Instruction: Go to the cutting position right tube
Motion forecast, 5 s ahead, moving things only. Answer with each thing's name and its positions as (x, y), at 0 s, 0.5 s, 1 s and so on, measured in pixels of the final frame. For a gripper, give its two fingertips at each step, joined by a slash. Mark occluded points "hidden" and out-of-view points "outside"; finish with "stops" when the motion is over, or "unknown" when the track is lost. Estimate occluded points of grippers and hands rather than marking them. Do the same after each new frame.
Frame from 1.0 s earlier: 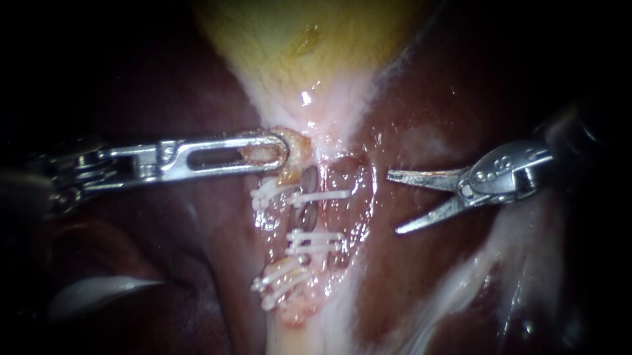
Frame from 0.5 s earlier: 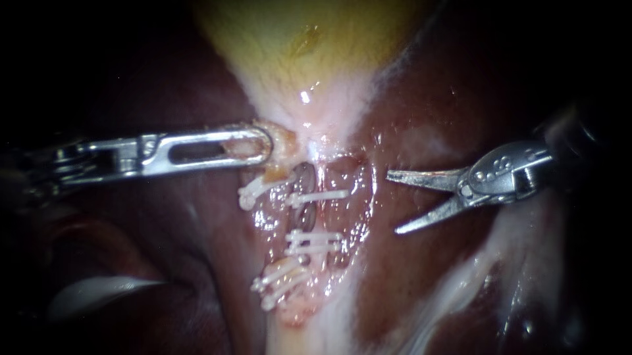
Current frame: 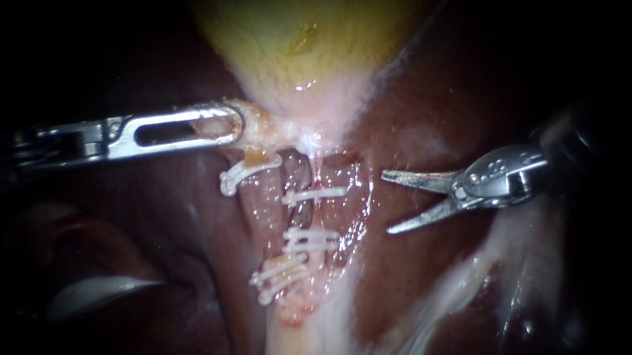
thin pink tube with white clips: (318, 210) (318, 210) (318, 210) (318, 210) (317, 210) (316, 210) (315, 211) (311, 212) (302, 210) (293, 208) (283, 206)
right gripper: (382, 175)/(388, 231) (366, 187)/(363, 239) (350, 199)/(343, 246) (341, 205)/(333, 243) (322, 213)/(313, 242) (313, 220)/(294, 235) (309, 217)/(292, 236) (303, 219)/(287, 241) (290, 215)/(274, 239) (276, 211)/(260, 236) (263, 206)/(246, 232)

